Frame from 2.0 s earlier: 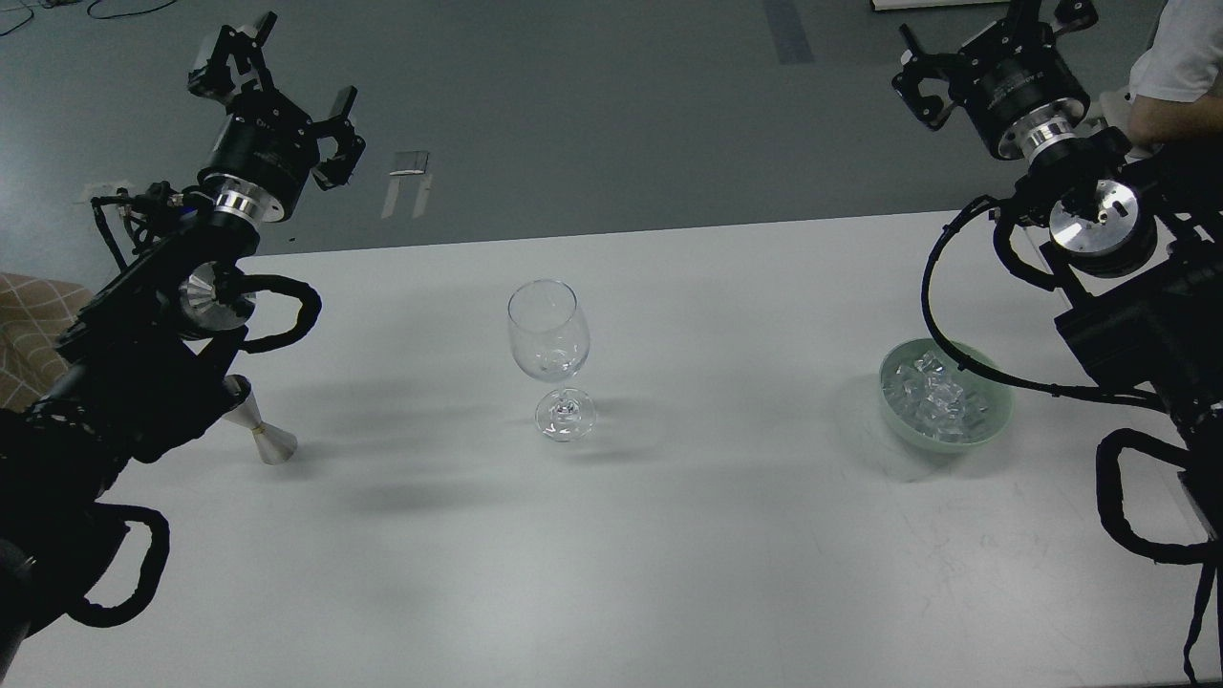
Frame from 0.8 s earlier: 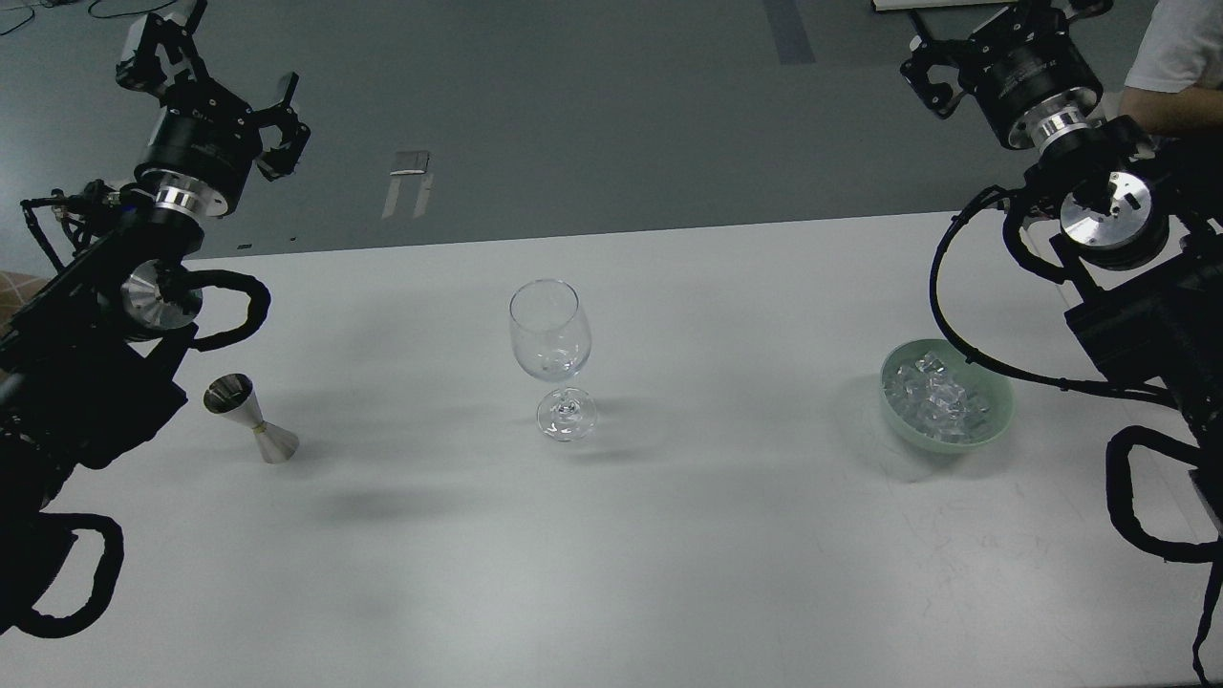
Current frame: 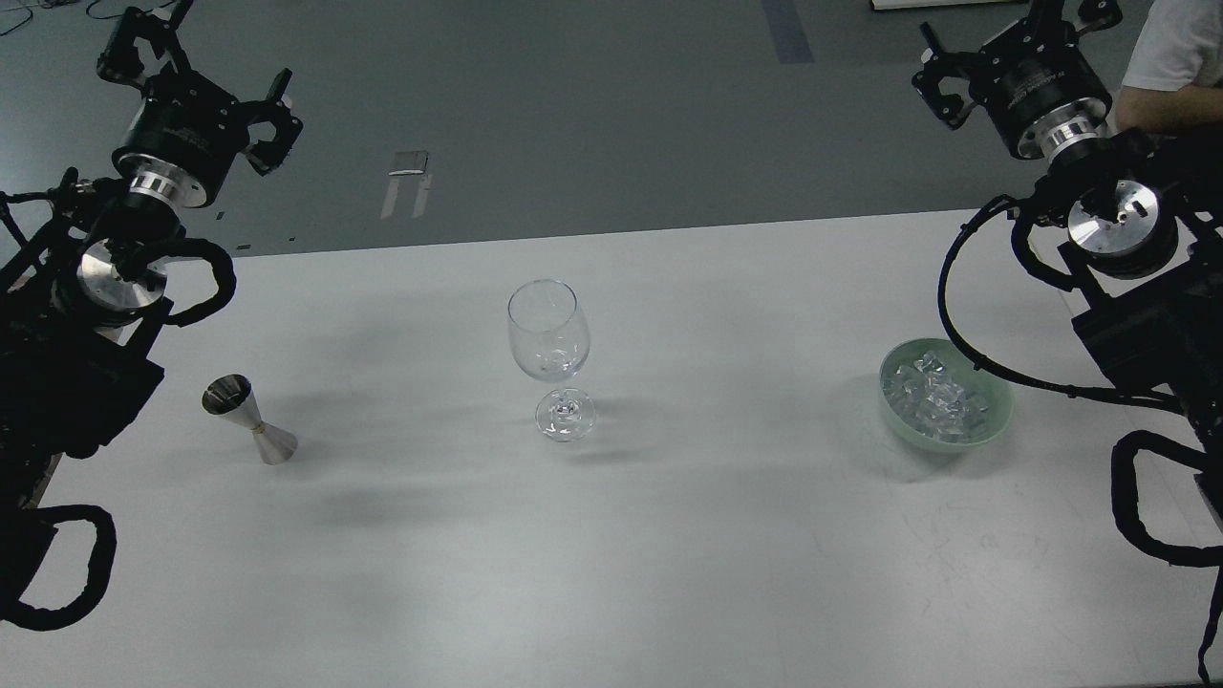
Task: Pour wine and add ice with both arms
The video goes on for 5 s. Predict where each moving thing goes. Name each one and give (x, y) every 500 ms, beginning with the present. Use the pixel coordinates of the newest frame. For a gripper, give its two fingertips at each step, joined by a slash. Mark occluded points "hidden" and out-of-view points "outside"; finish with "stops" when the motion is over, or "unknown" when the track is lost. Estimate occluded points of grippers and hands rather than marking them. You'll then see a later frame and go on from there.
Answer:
robot's left gripper: (190, 7)/(281, 72) (136, 4)/(243, 60) (109, 108)/(221, 166) (128, 282)/(240, 334) (143, 401)/(245, 436) (201, 423)/(293, 450) (222, 427)/(311, 448) (194, 439)/(278, 451) (189, 455)/(281, 468) (195, 451)/(286, 470) (202, 437)/(293, 461)
robot's right gripper: outside/(929, 29) outside/(930, 31) outside/(930, 43) outside/(932, 57) (1027, 10)/(938, 76) (1024, 5)/(934, 71) (1025, 2)/(935, 68) (1027, 4)/(937, 70) (1026, 8)/(936, 73) (1037, 12)/(947, 75) outside/(941, 60)

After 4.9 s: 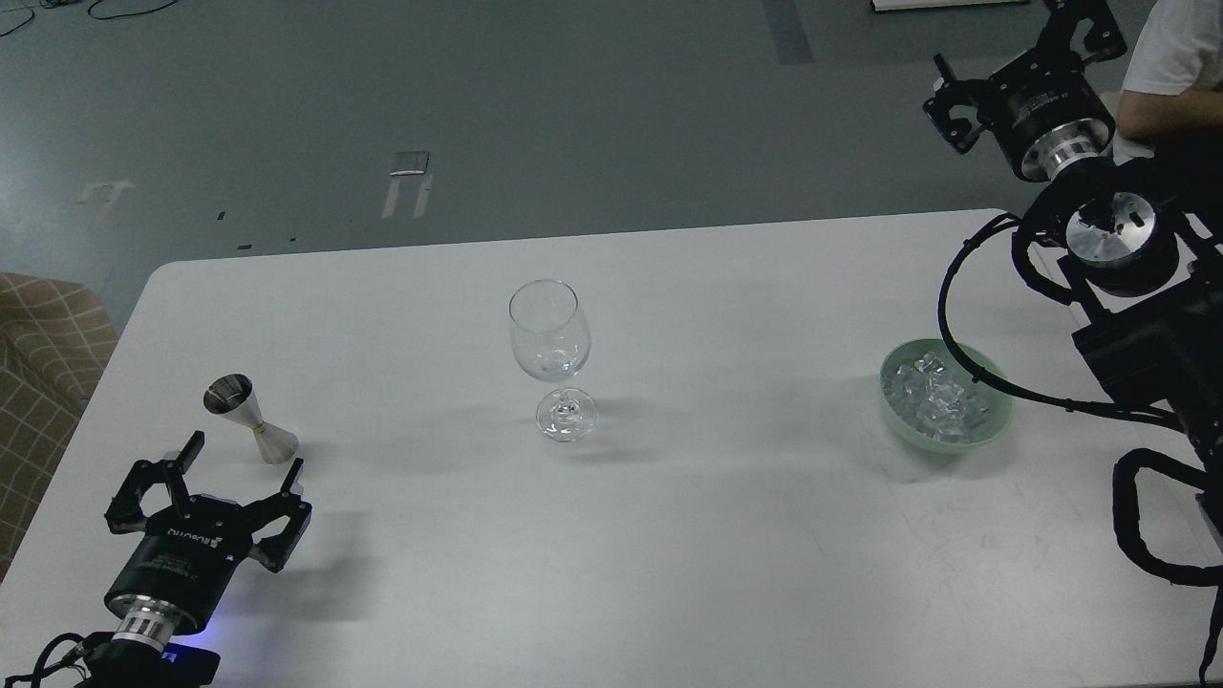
robot's left gripper: (201, 437)/(293, 461) (206, 436)/(291, 458) (210, 440)/(288, 459) (221, 433)/(296, 450) (214, 423)/(289, 439) (218, 420)/(283, 433) (223, 417)/(281, 429) (220, 406)/(279, 417) (228, 399)/(275, 407) stops

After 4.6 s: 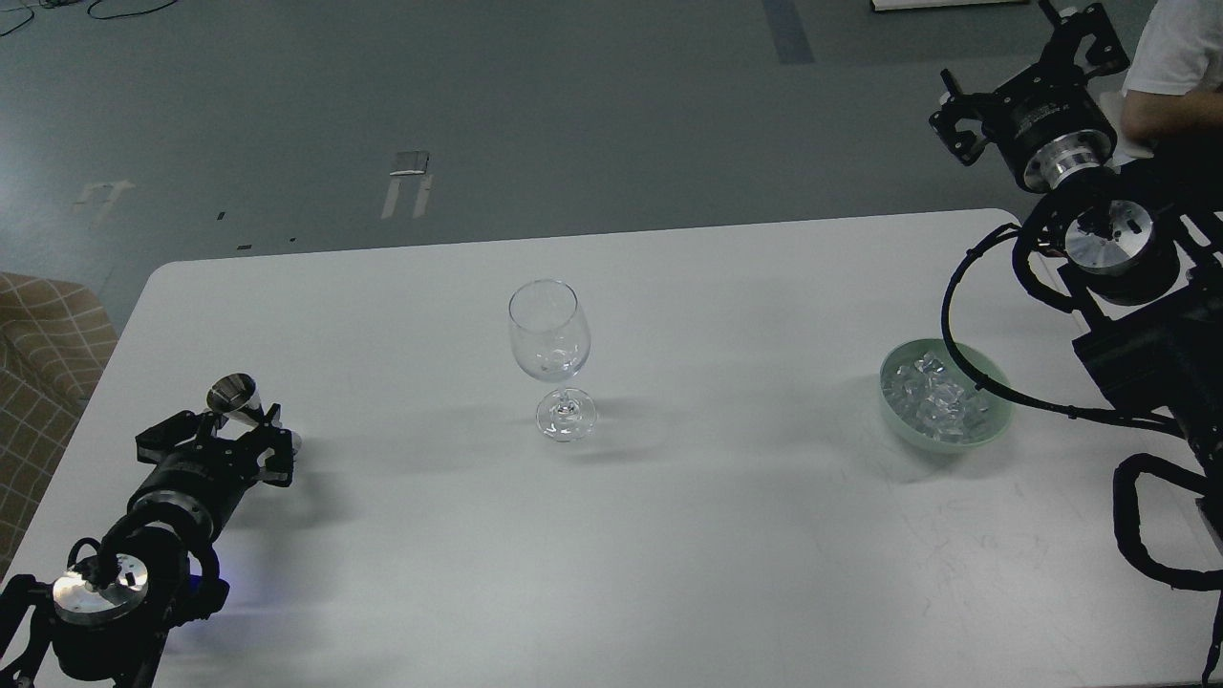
steel jigger: (254, 419) (256, 413) (259, 408) (261, 400) (259, 386) (268, 373) (280, 357) (294, 343) (307, 329) (331, 310) (395, 280)
robot's left gripper: (233, 401)/(271, 408) (238, 401)/(268, 406) (241, 395)/(268, 401) (250, 390)/(275, 395) (248, 377)/(273, 382) (258, 364)/(282, 368) (272, 349)/(294, 353) (291, 330)/(312, 335) (310, 319)/(328, 326) (319, 294)/(336, 302) (405, 267)/(420, 278)

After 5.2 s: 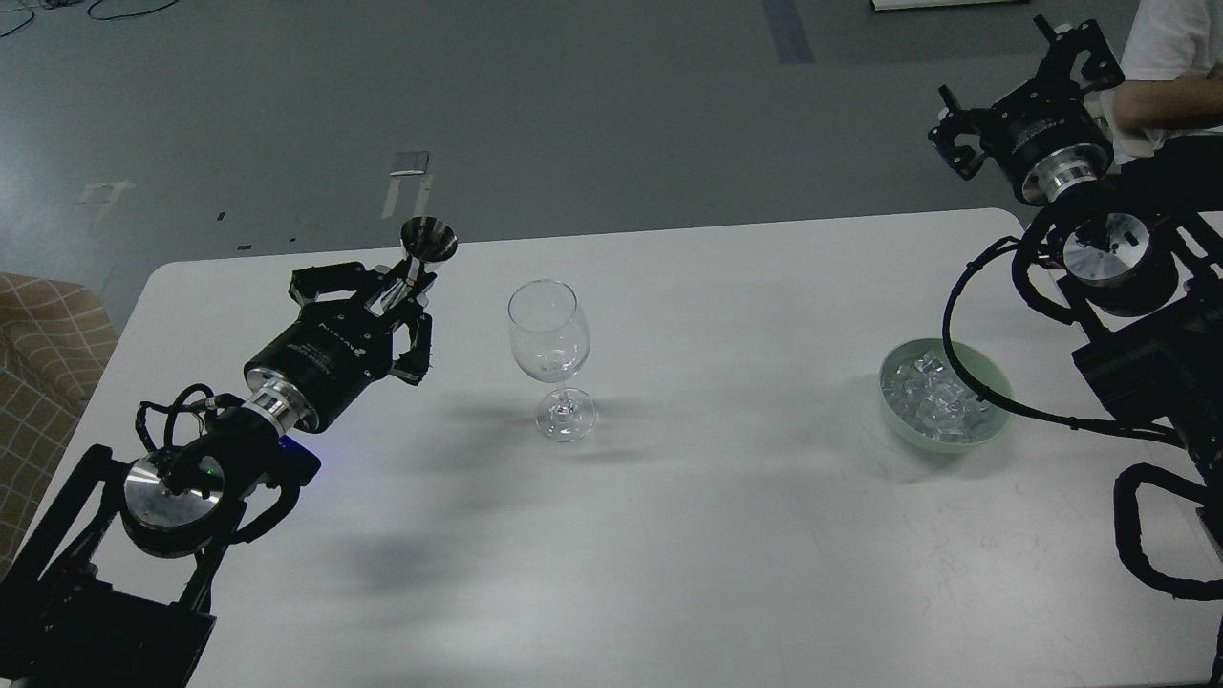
steel jigger: (407, 273) (426, 270) (444, 265) (460, 266) (469, 274) (470, 272) (472, 269) (474, 266) (478, 257) stops
robot's left gripper: (410, 262)/(425, 273) (426, 256)/(440, 269) (442, 249)/(455, 263) (459, 248)/(471, 264) (470, 252)/(480, 268) (471, 257)/(480, 273) (469, 255)/(477, 271) (468, 256)/(475, 273) (478, 233)/(485, 251) stops
robot's right gripper: (1036, 28)/(948, 91) (1036, 28)/(948, 92) (1036, 33)/(949, 96) (1037, 34)/(950, 97) (1037, 30)/(950, 93) (1038, 33)/(951, 96) (1058, 12)/(967, 78) stops

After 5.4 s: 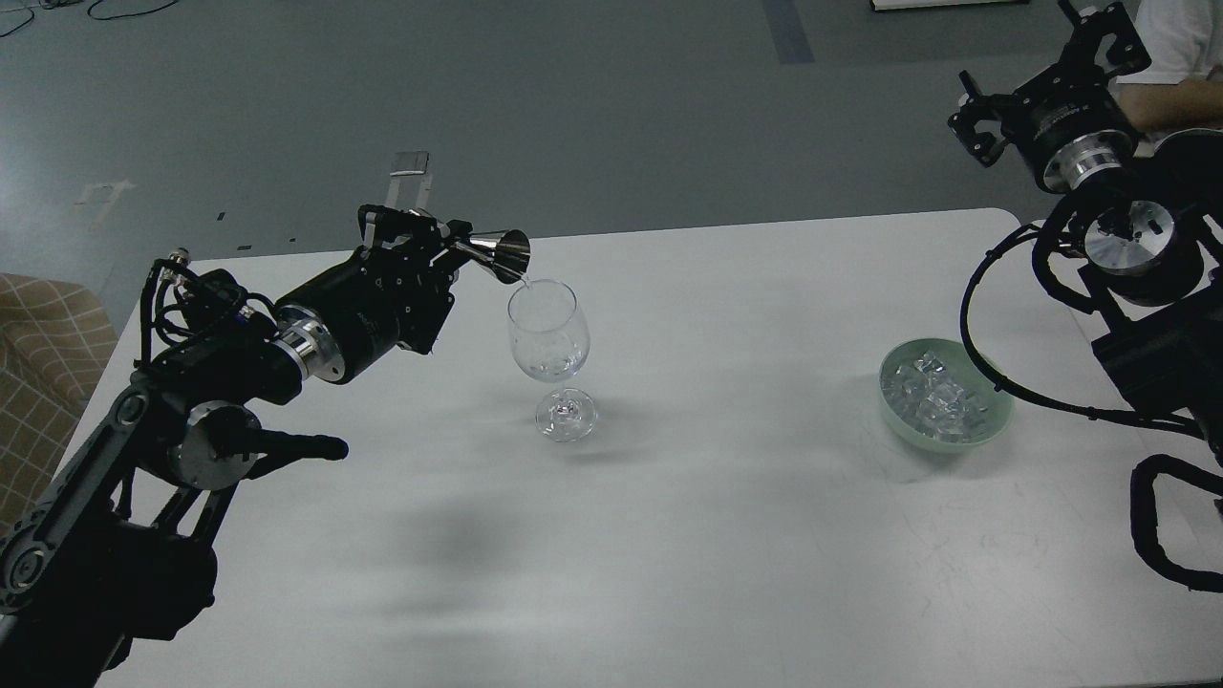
steel jigger: (468, 245) (466, 239) (471, 218) (472, 200) (478, 186) (481, 179) (435, 165) (345, 161) (265, 200) (226, 257) (204, 297)
robot's left gripper: (464, 226)/(467, 242) (460, 219)/(462, 233) (475, 200)/(474, 213) (471, 189)/(468, 202) (488, 170)/(484, 182) (494, 162)/(490, 174) (441, 140)/(439, 154) (327, 119)/(340, 137) (261, 183)/(278, 195) (206, 251)/(224, 257) (194, 293)/(210, 297)
robot's right gripper: (1059, 11)/(968, 77) (1060, 11)/(969, 76) (1060, 7)/(969, 73) (1060, 7)/(969, 73) outside/(970, 63) outside/(968, 63) outside/(965, 56) outside/(999, 59) (1080, 2)/(990, 73) outside/(1002, 72) (1069, 3)/(985, 79)

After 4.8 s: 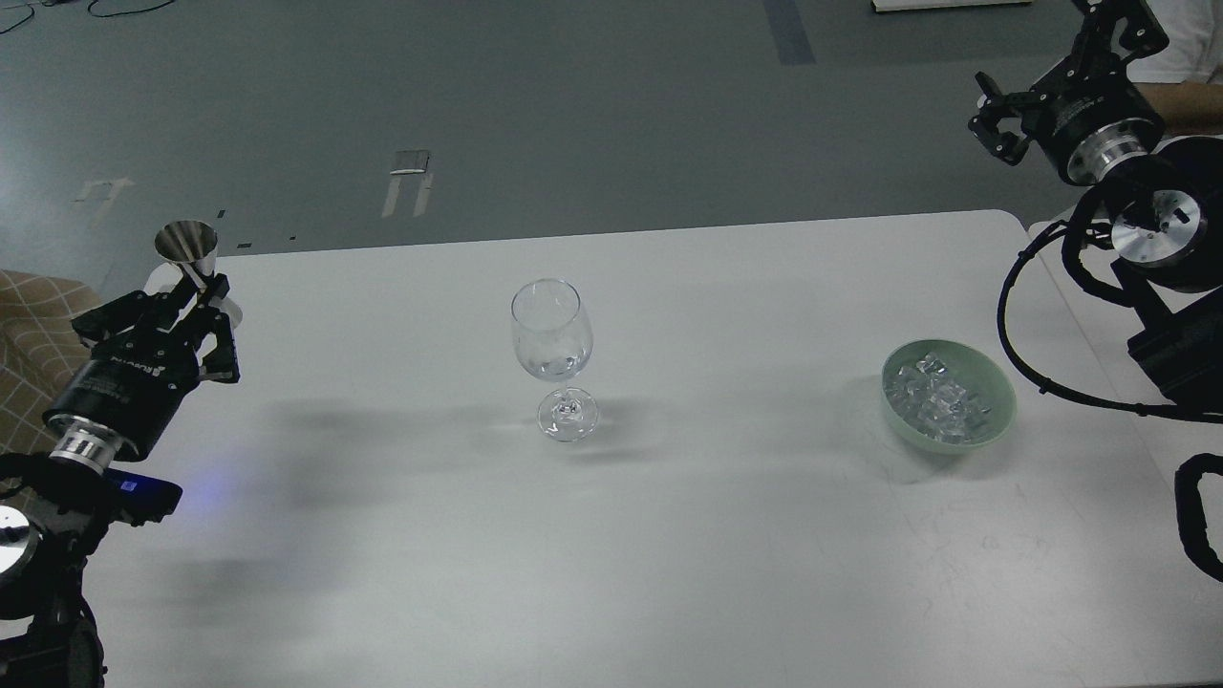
steel jigger: (199, 277) (216, 342) (216, 361) (188, 356) (212, 367) (220, 369) (235, 374) (237, 378) stops
robot's left gripper: (198, 270)/(216, 275) (211, 327)/(227, 330) (216, 356)/(231, 359) (179, 351)/(196, 351) (201, 357)/(218, 357) (211, 364)/(228, 364) (228, 367)/(245, 367) (226, 369)/(249, 369) (226, 370)/(249, 371) (226, 374)/(254, 375) (213, 377)/(265, 379)
robot's right gripper: (1070, 1)/(986, 77) (1068, 8)/(986, 84) (1063, 25)/(983, 99) stops

